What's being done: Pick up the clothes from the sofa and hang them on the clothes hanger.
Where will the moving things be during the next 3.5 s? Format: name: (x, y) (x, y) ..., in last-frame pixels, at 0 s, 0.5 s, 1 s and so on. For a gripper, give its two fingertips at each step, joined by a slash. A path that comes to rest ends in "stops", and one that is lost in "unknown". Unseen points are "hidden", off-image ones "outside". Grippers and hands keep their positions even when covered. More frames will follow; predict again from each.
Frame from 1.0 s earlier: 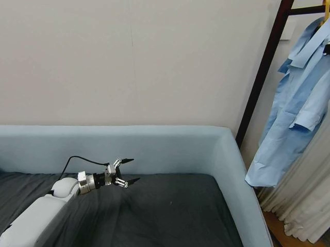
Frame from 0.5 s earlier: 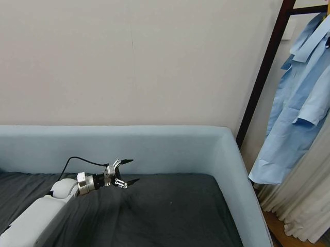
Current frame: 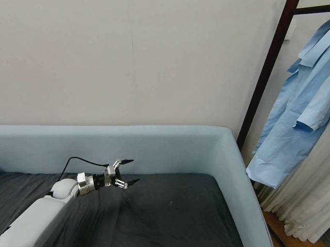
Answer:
light blue shirt: (299, 108) (303, 113) (294, 109) (285, 105) stops
robot's left gripper: (132, 161)/(138, 179) (133, 162)/(139, 180) (134, 161)/(140, 179) (131, 154)/(139, 170) (94, 157)/(112, 159) (89, 187)/(111, 182) (82, 201)/(106, 194) unknown
robot's right gripper: outside outside (329, 66)/(311, 67) (304, 69)/(273, 75) (267, 133)/(242, 139) (245, 187)/(223, 191) (262, 184)/(239, 186) unknown

